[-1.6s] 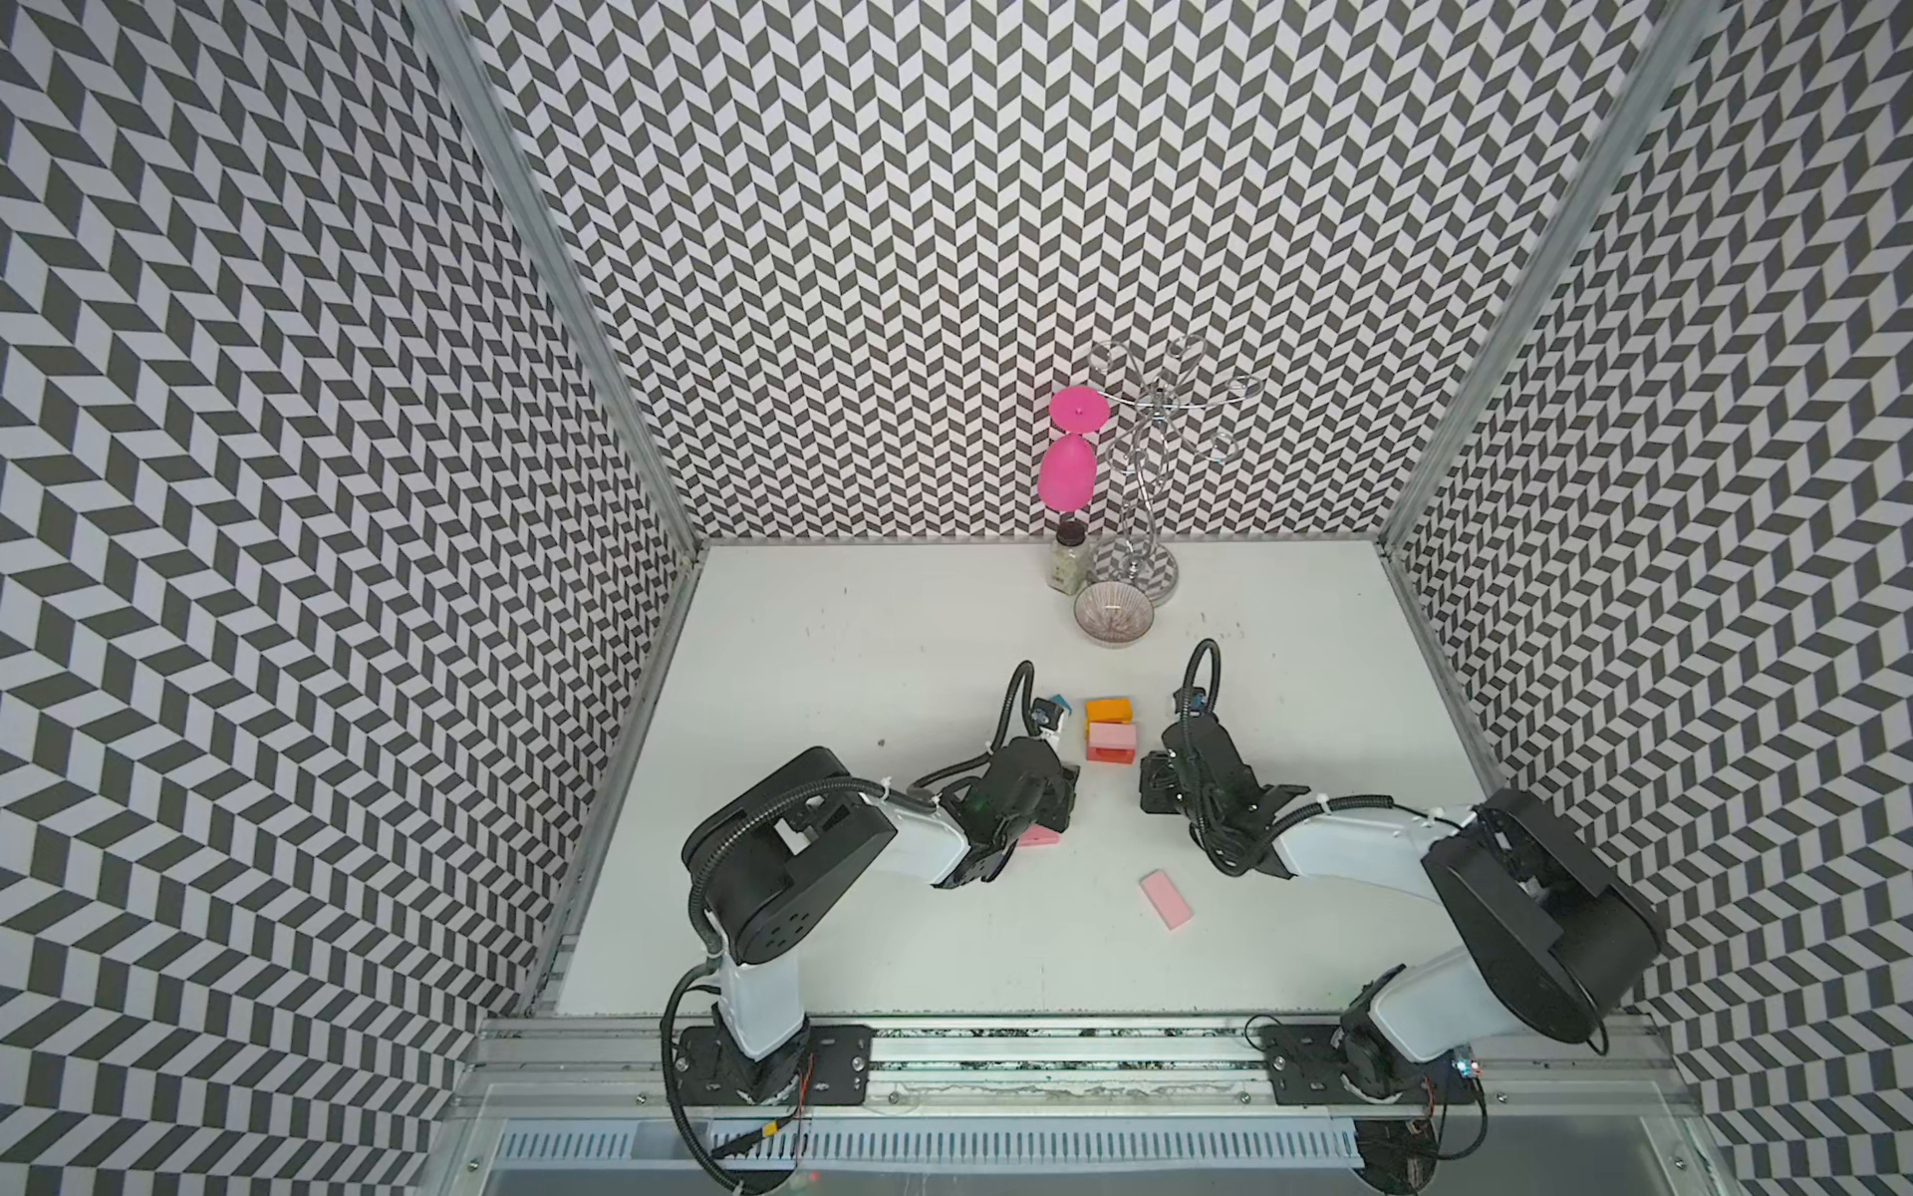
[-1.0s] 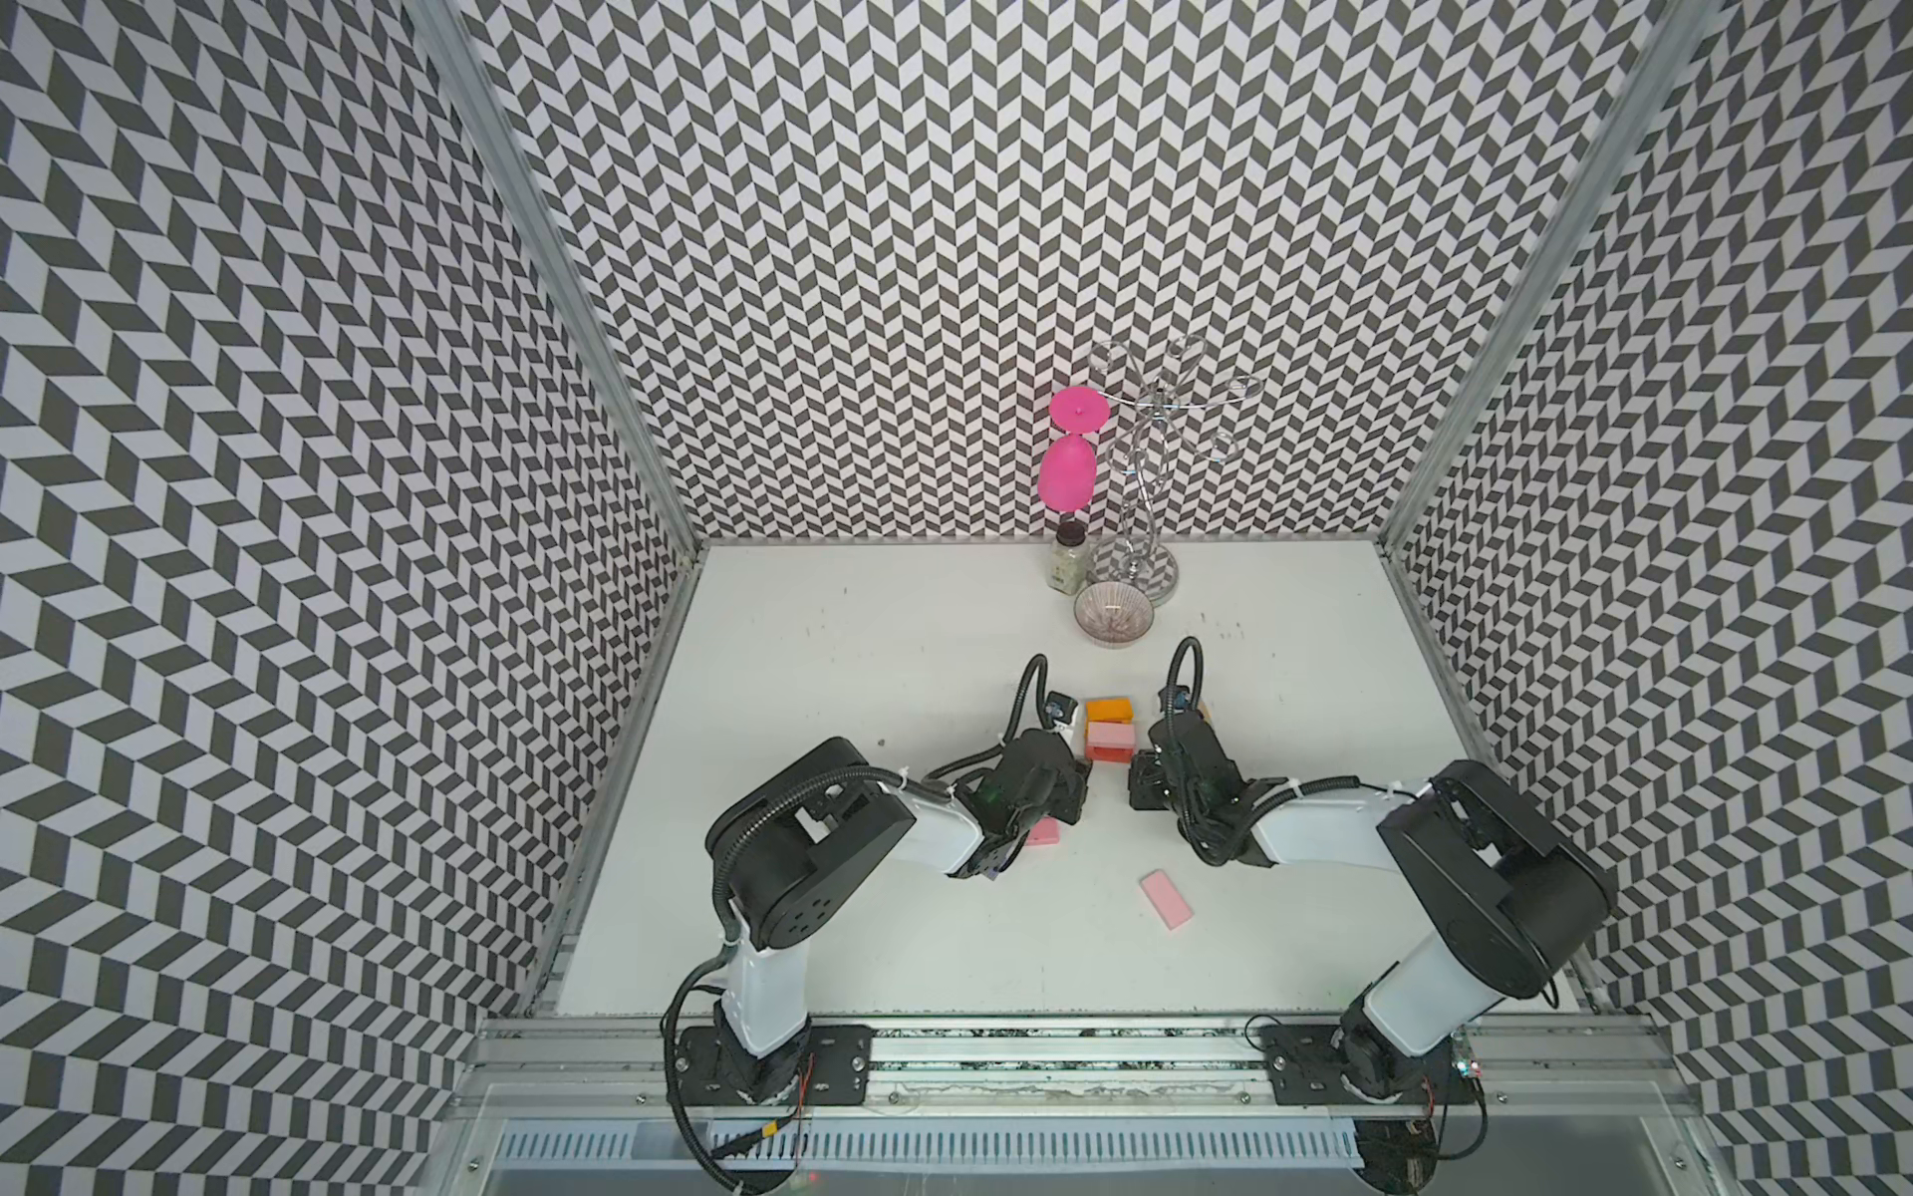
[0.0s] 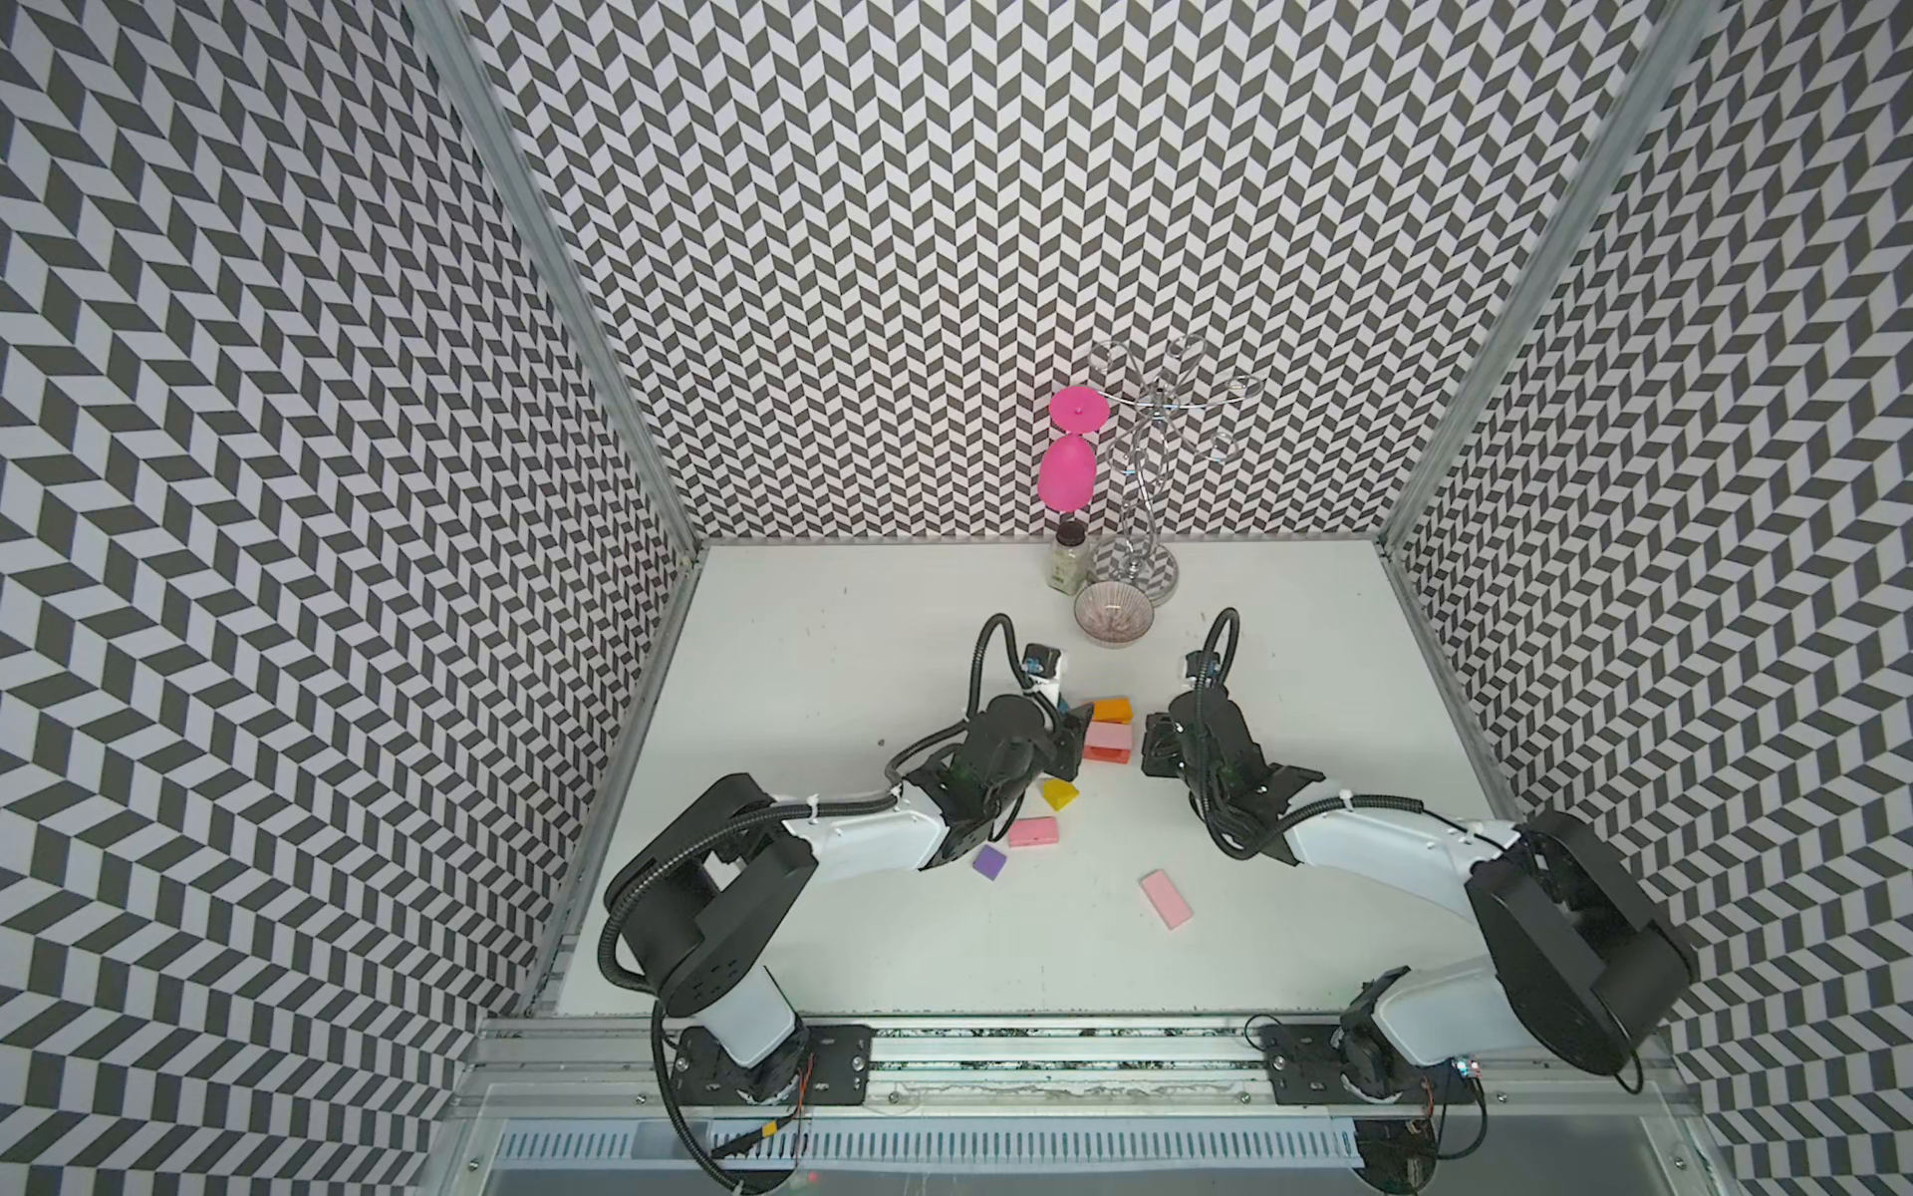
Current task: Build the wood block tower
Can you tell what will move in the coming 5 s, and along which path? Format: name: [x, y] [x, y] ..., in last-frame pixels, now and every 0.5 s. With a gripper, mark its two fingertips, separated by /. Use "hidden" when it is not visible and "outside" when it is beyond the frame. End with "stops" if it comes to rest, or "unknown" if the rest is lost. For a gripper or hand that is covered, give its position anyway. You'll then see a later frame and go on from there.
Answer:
orange block: [1109, 712] [1109, 712] [1109, 712] [1111, 708] [1113, 703] [1118, 703] [1128, 711] [1139, 716] [1149, 721] hidden hidden
left gripper: [1073, 703]/[1094, 709] [1069, 685]/[1087, 692] [1064, 667]/[1079, 676] [1068, 673]/[1085, 682] [1064, 674]/[1082, 683] [1047, 667]/[1066, 675] [1030, 658]/[1051, 665] stops
right gripper: [1145, 724]/[1160, 721] [1121, 701]/[1140, 698] [1097, 679]/[1121, 676] [1105, 689]/[1131, 688] [1115, 691]/[1140, 692] [1112, 690]/[1139, 694] [1104, 695]/[1135, 701] [1115, 700]/[1146, 706] [1126, 704]/[1158, 710] [1132, 711]/[1164, 716] [1136, 721]/[1166, 724]

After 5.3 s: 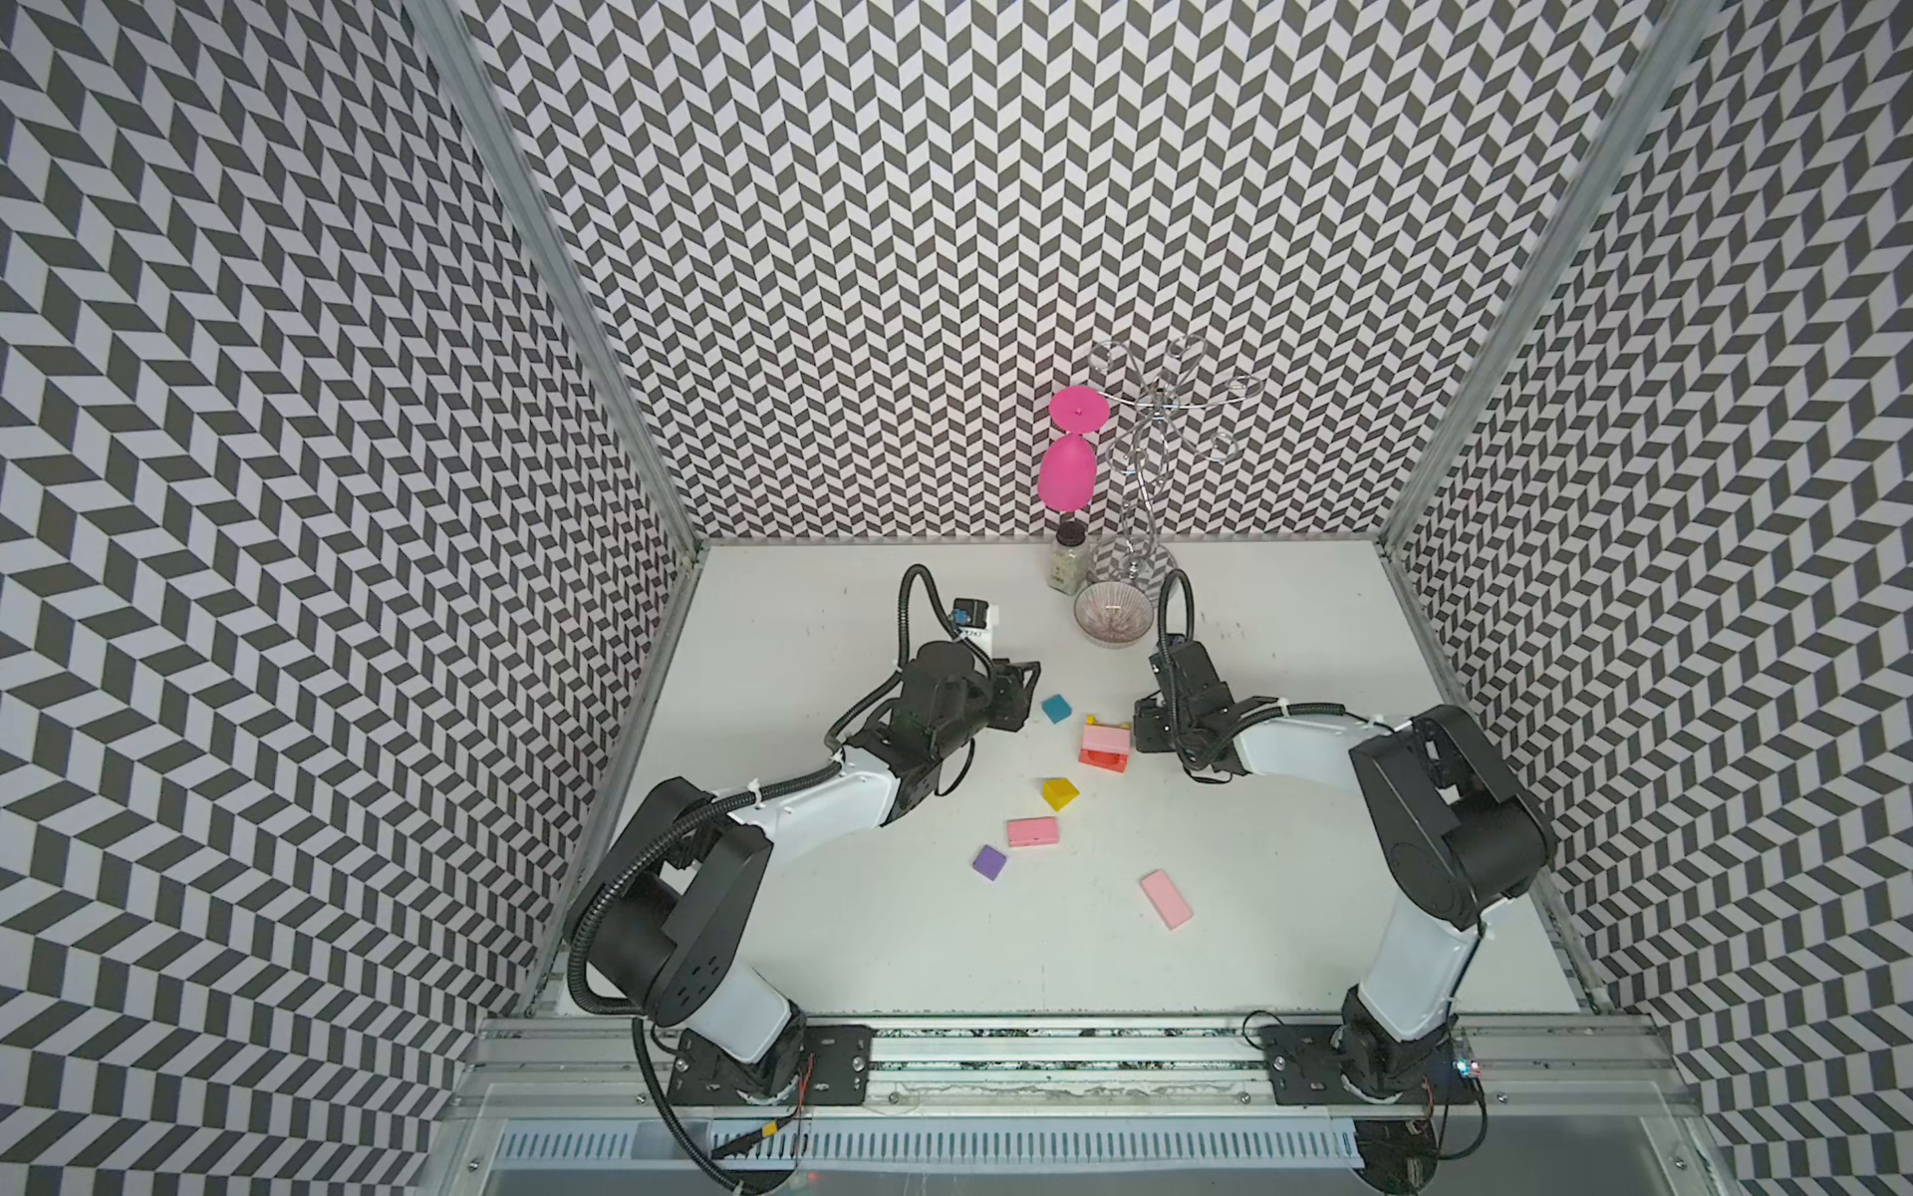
orange block: hidden hidden [1133, 604] [1101, 629] [1101, 671] [1106, 704] stops
left gripper: [1019, 658]/[1040, 664] [974, 631]/[1007, 637] [900, 682]/[936, 688] stops
right gripper: [1136, 721]/[1166, 724] [1154, 682]/[1181, 682] [1127, 619]/[1145, 601] [1097, 641]/[1112, 623] [1098, 683]/[1113, 665] [1103, 715]/[1118, 697] stops

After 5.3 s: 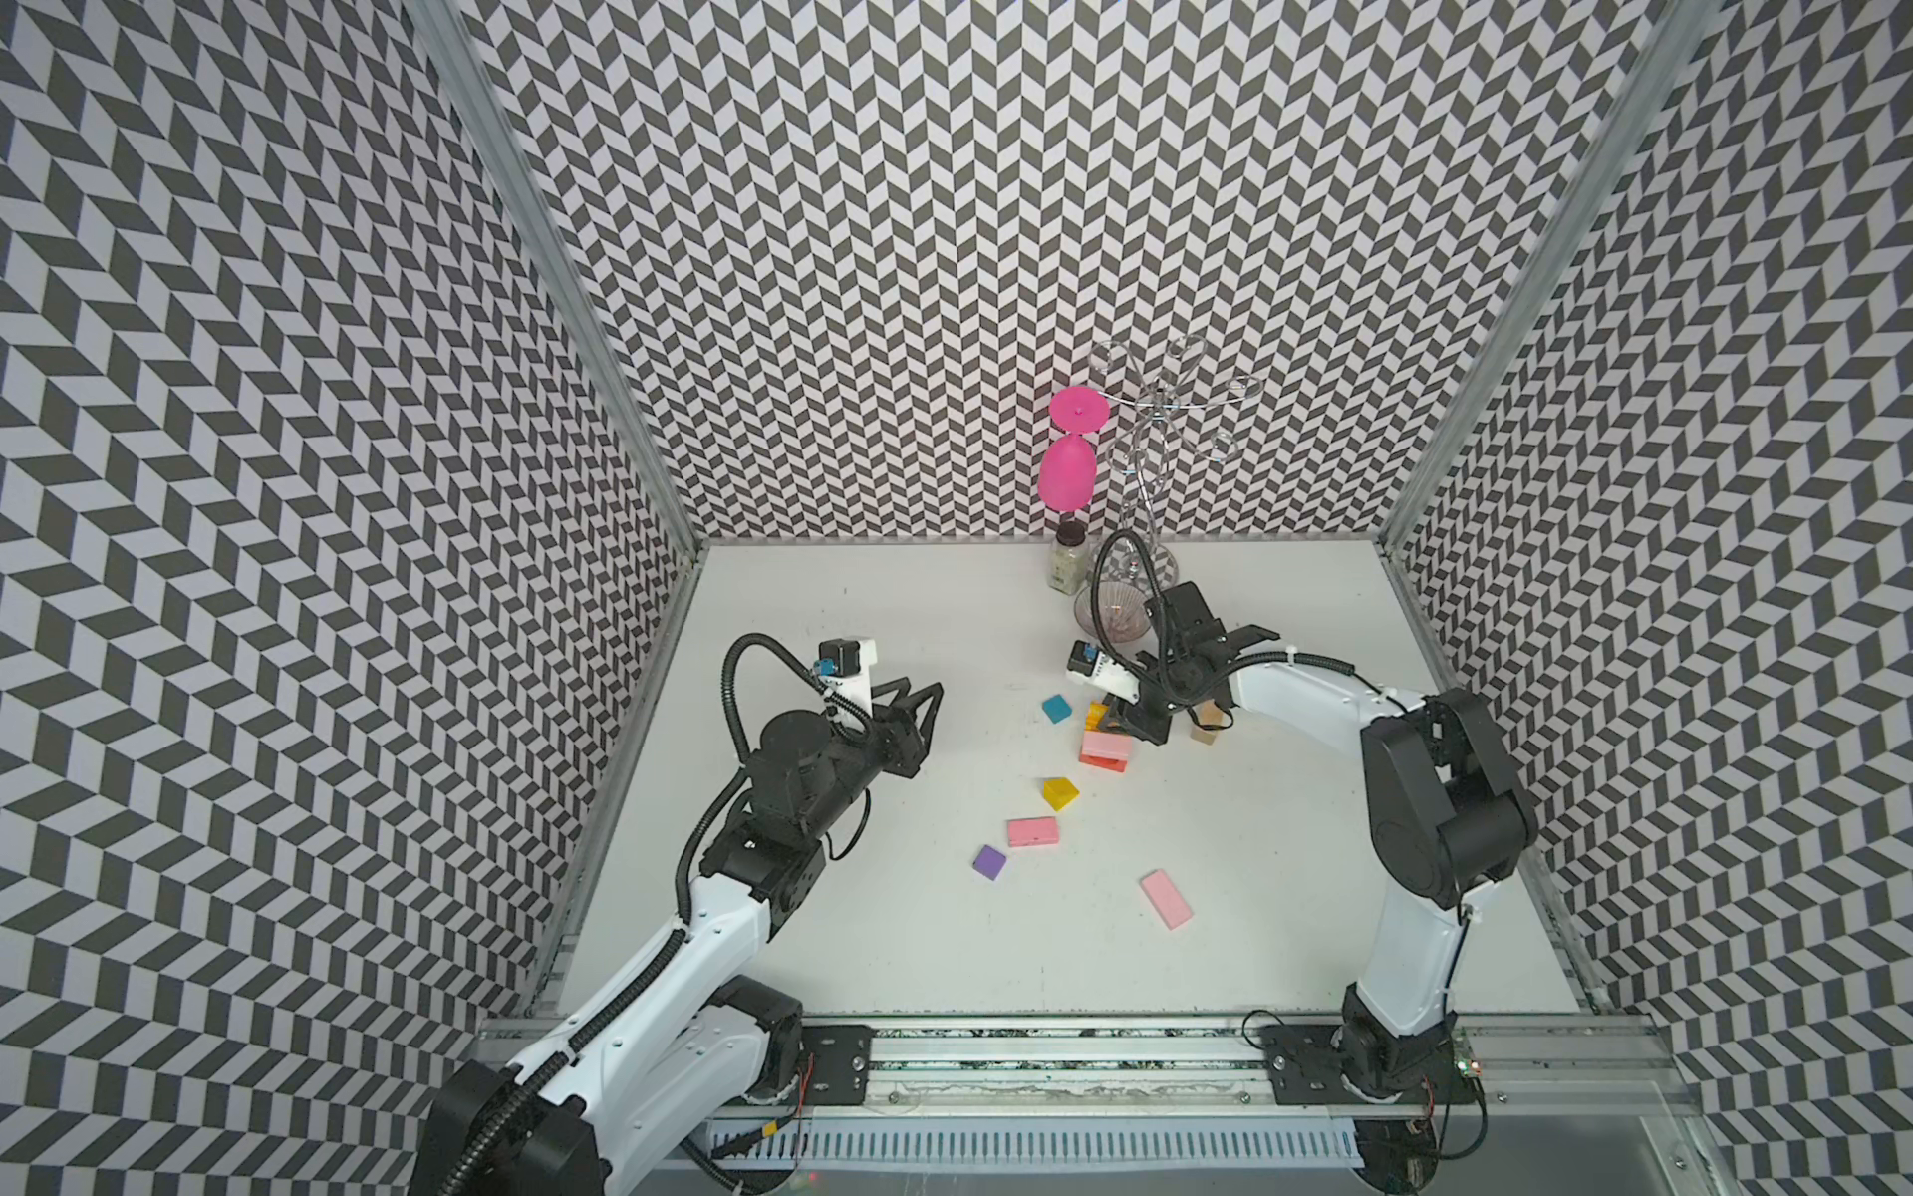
left gripper: [909, 679]/[942, 685] [909, 679]/[944, 685] [918, 682]/[951, 688] [971, 713]/[1002, 721] [986, 724]/[1016, 733] stops
right gripper: [1103, 727]/[1118, 706] [1101, 720]/[1120, 699] [1133, 664]/[1151, 643] [1115, 683]/[1138, 670] [1106, 696]/[1131, 691] [1101, 700]/[1127, 703] [1096, 703]/[1123, 713] stops

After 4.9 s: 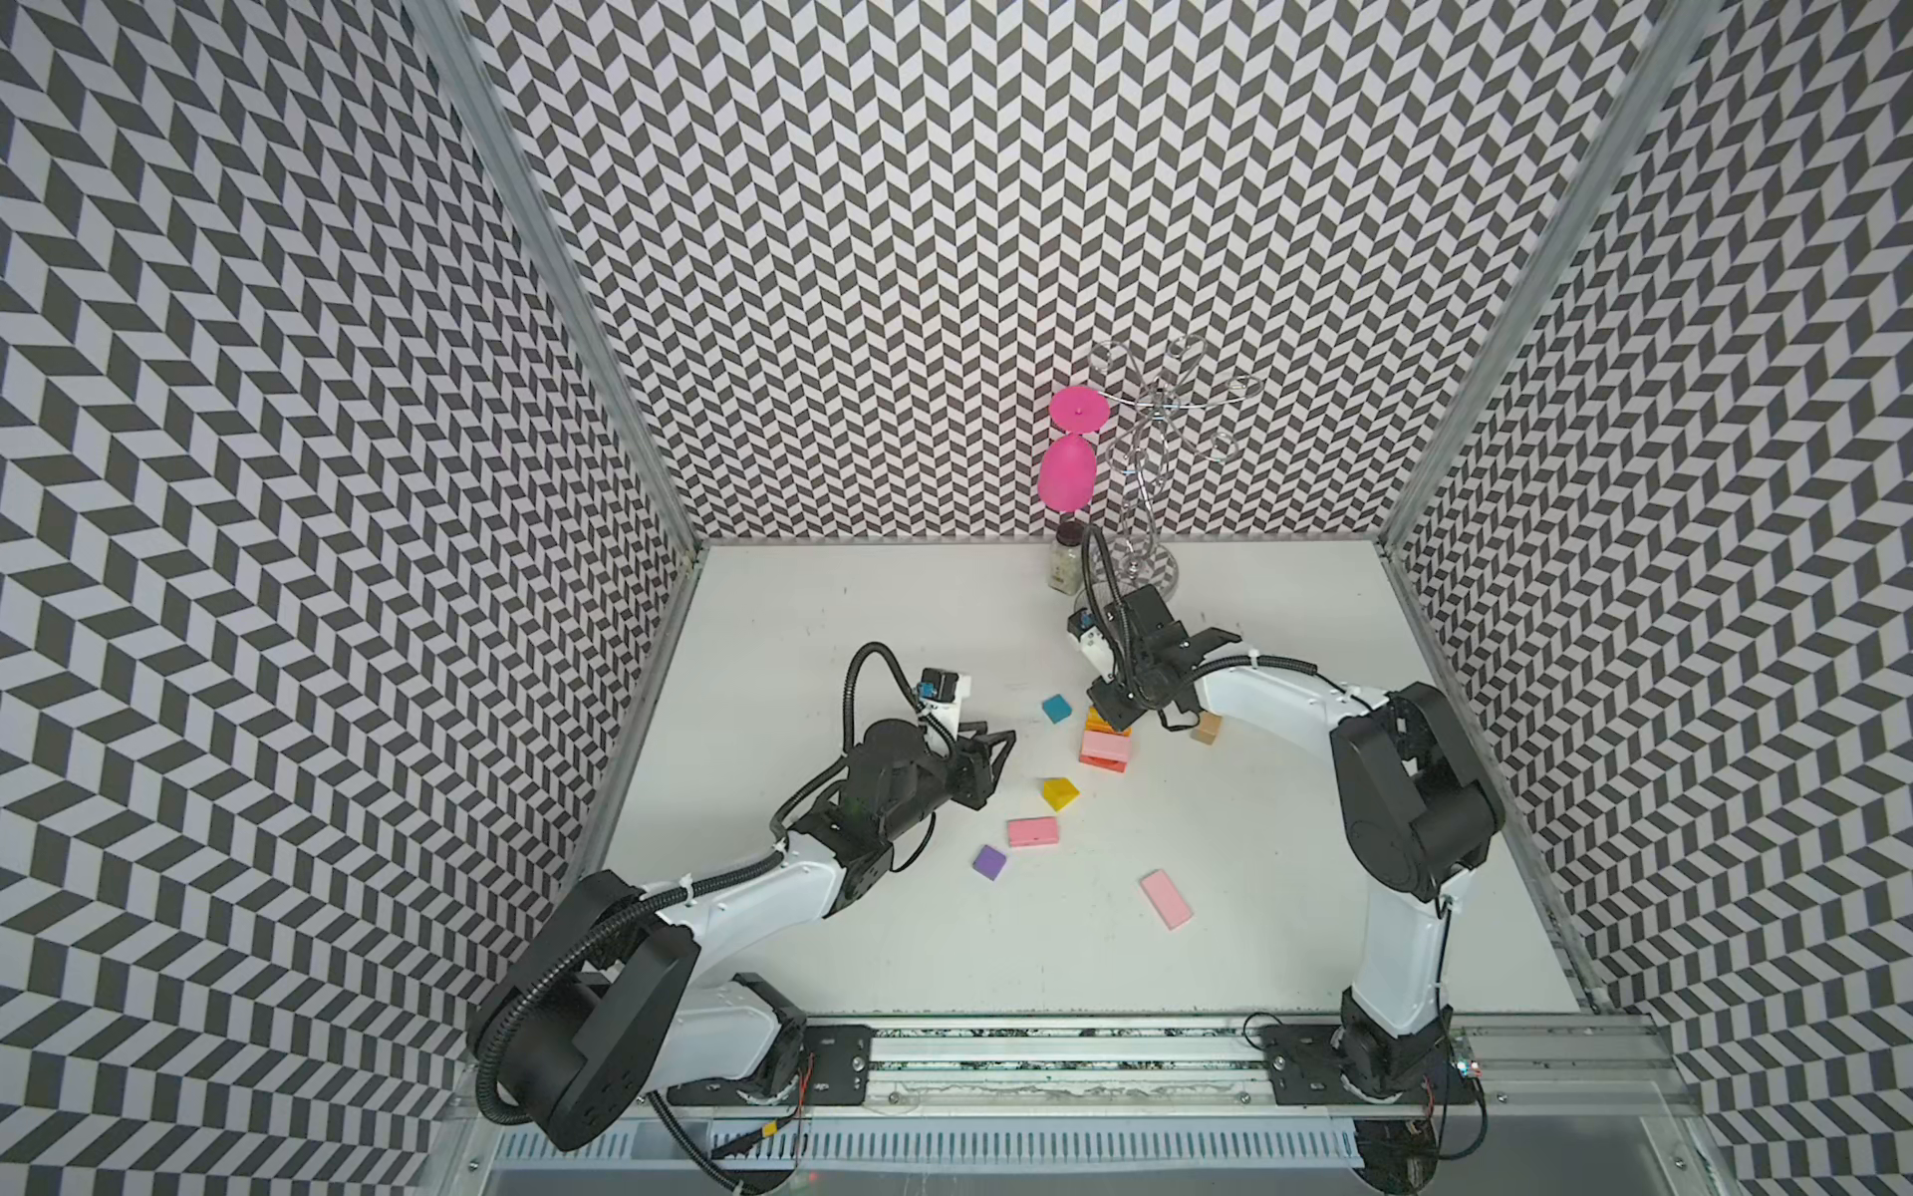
left gripper: [986, 724]/[1016, 733] [986, 724]/[1016, 733] [946, 719]/[978, 725] [864, 725]/[901, 724] stops
right gripper: [1094, 712]/[1121, 727] [1094, 709]/[1121, 724] [1072, 737]/[1099, 731] [1017, 831]/[1037, 804] [1002, 850]/[1020, 820] [1001, 847]/[1019, 817] [1016, 849]/[1027, 814] [1020, 847]/[1030, 810] [1022, 844]/[1033, 806] [1011, 838]/[1027, 804] [993, 830]/[1014, 802]

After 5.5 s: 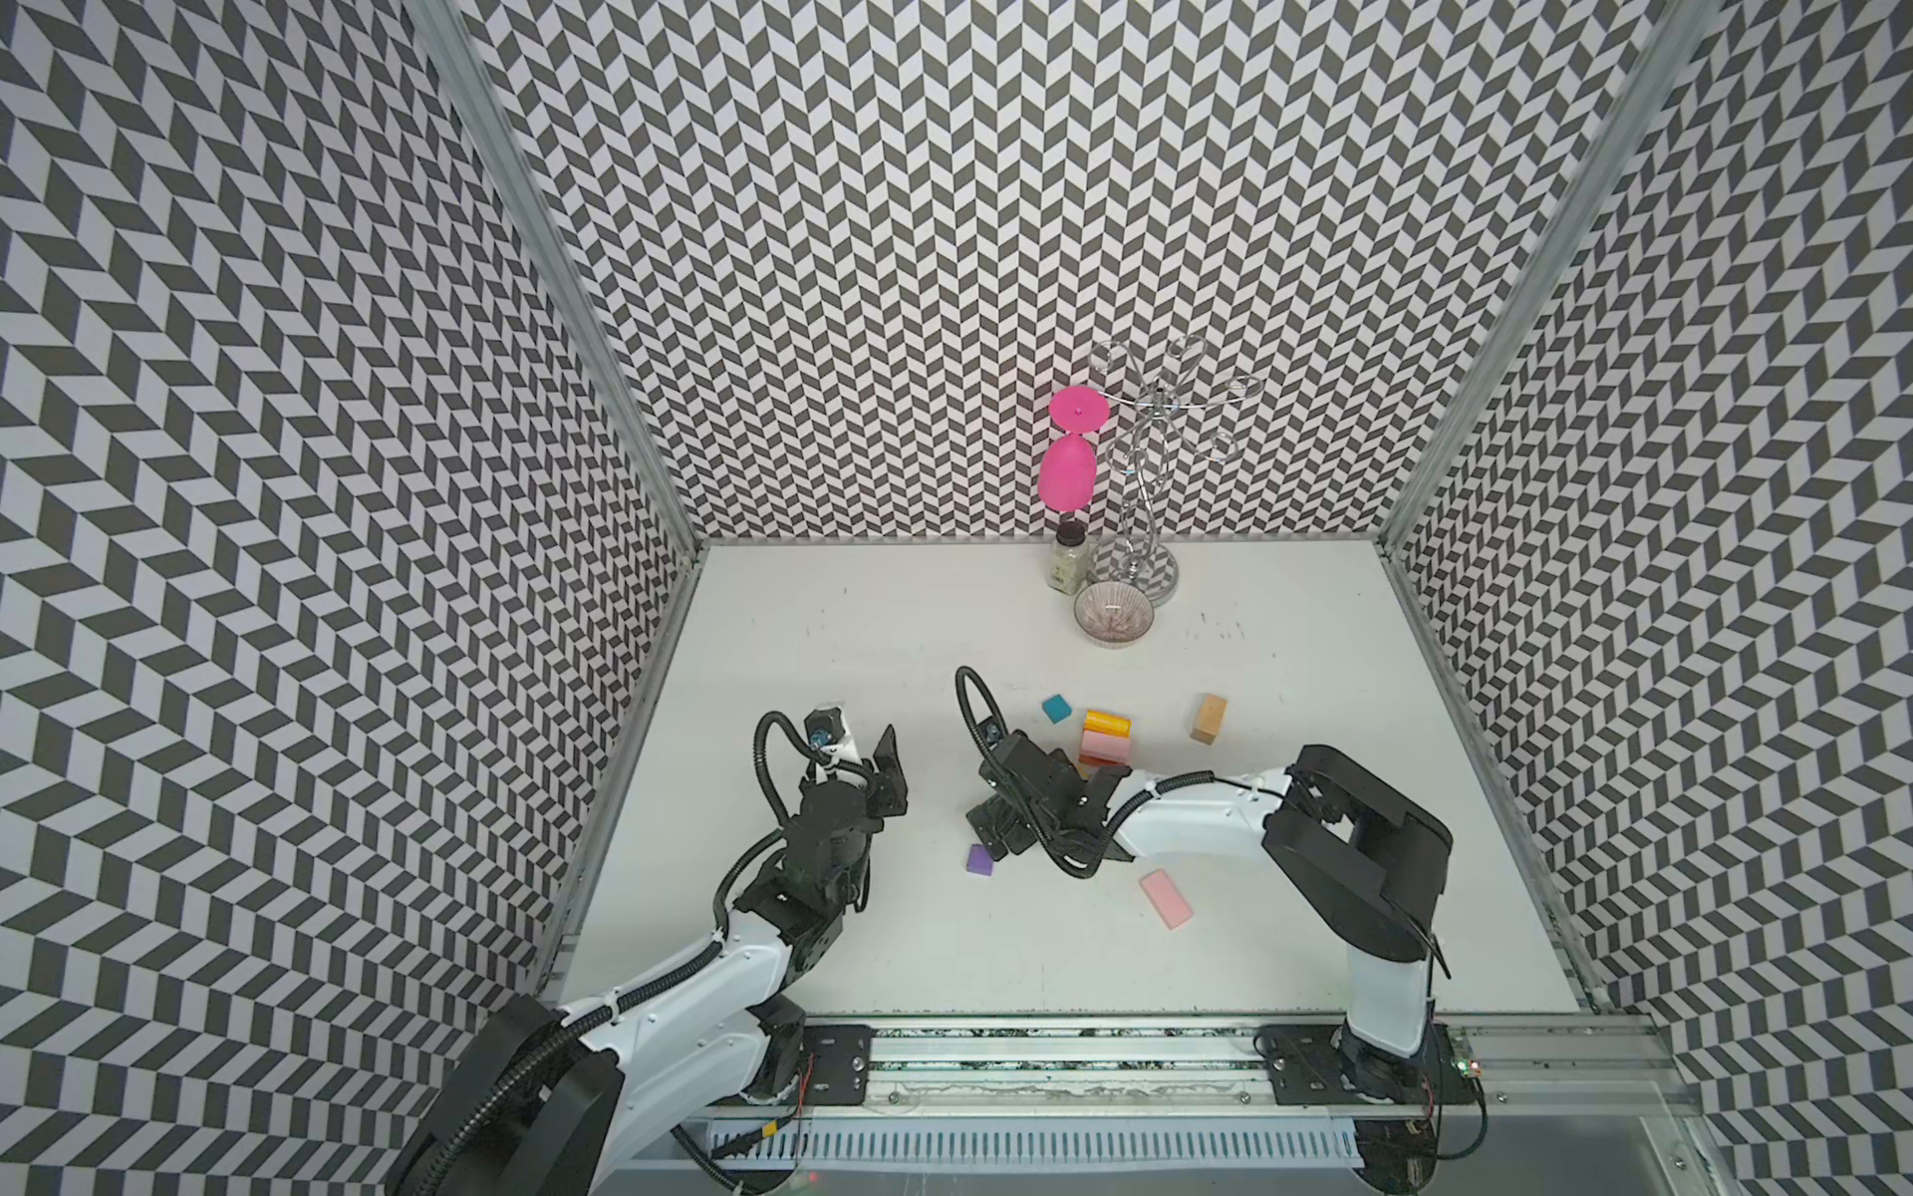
right gripper: [974, 822]/[1001, 801] [977, 822]/[1004, 801] [992, 840]/[1016, 813] [998, 843]/[1019, 816] [1024, 810]/[1042, 784] [1050, 777]/[1065, 752] [1076, 745]/[1088, 721] stops

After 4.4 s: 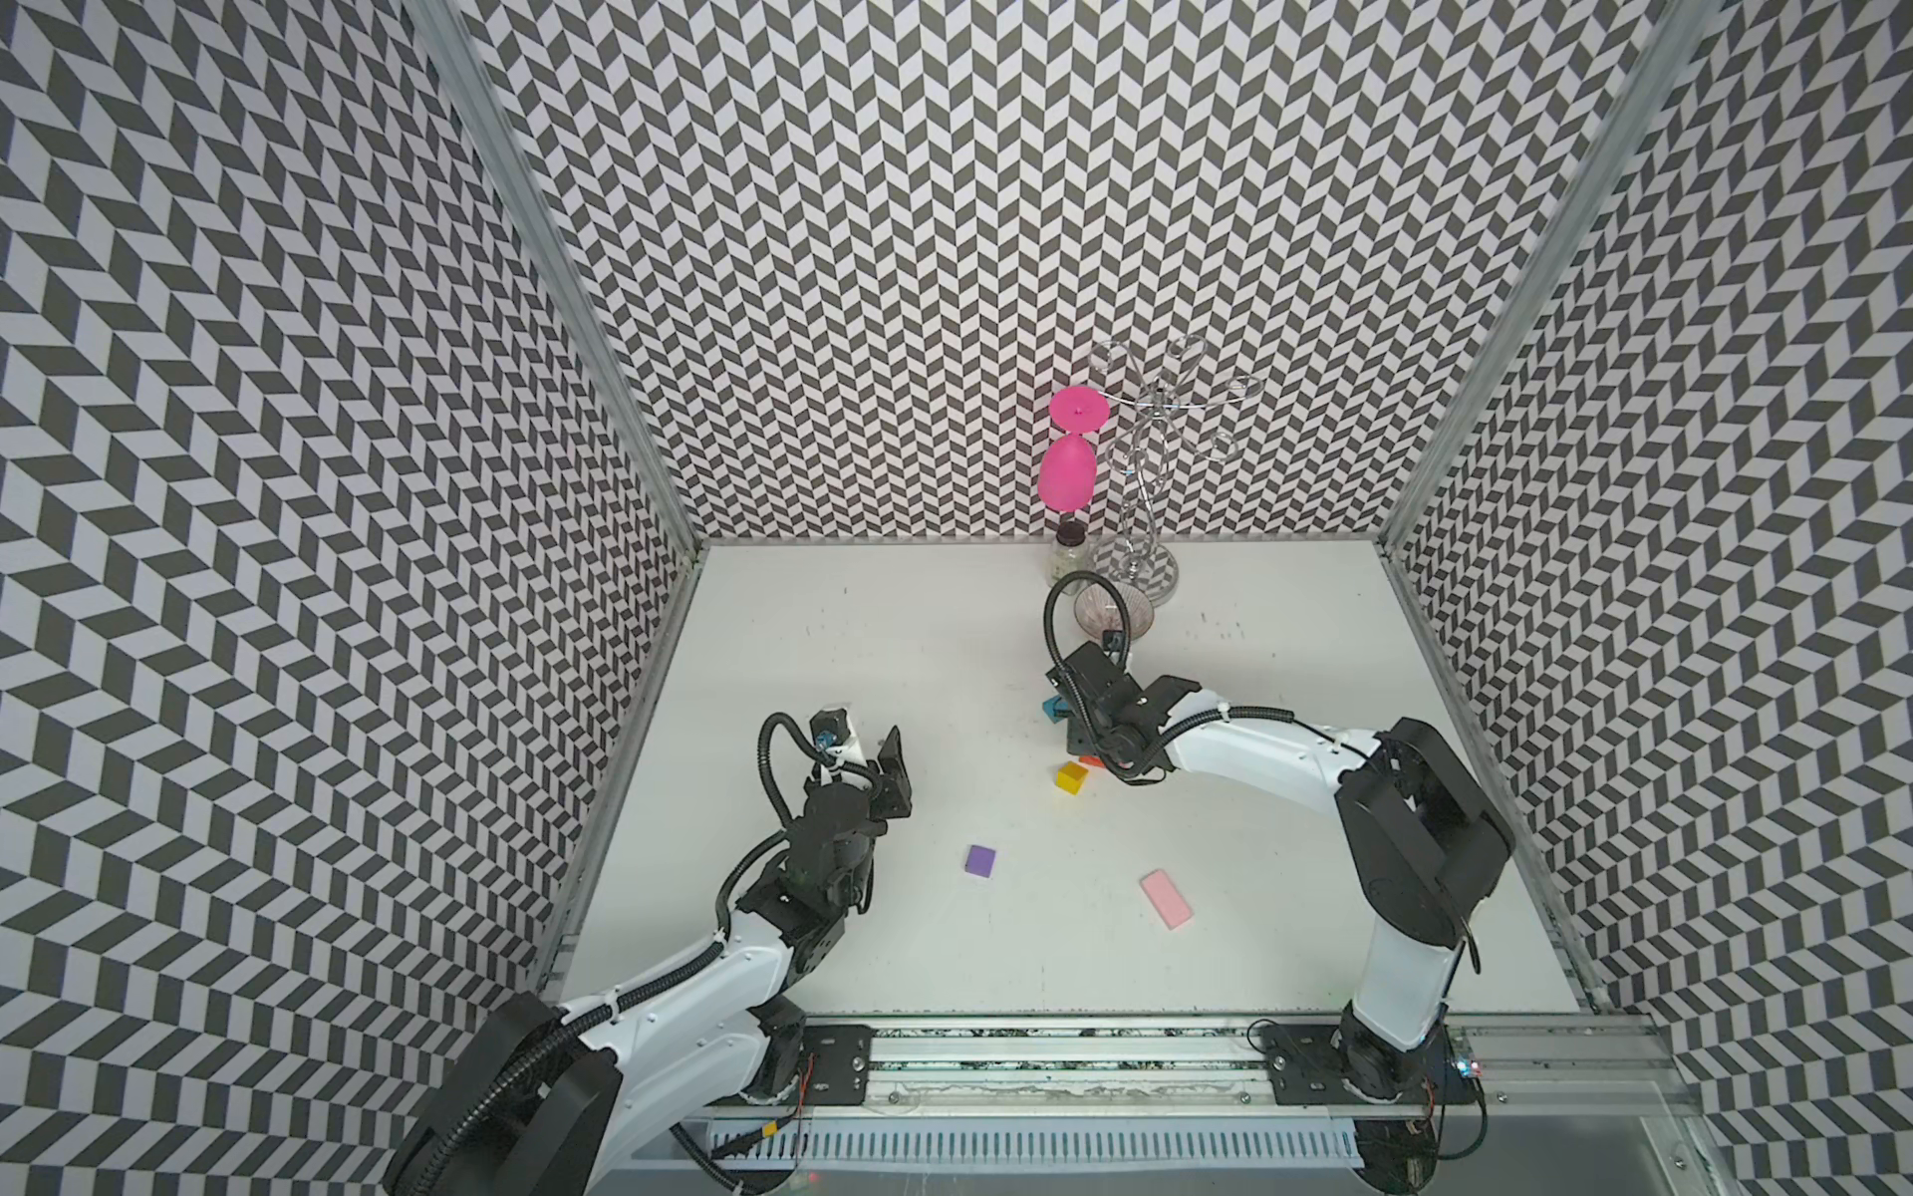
left gripper: [858, 727]/[897, 727] [858, 727]/[897, 727] [858, 727]/[897, 727] [858, 727]/[897, 727] [860, 727]/[899, 727] [861, 727]/[900, 727] [952, 736]/[986, 748] [1027, 734]/[1060, 751] [1034, 727]/[1067, 742] stops
right gripper: [1082, 745]/[1094, 721] [1082, 745]/[1094, 721] [1082, 746]/[1094, 721] [1082, 749]/[1094, 719] [1082, 748]/[1094, 715] [1087, 747]/[1099, 717] [1131, 771]/[1145, 758] stops

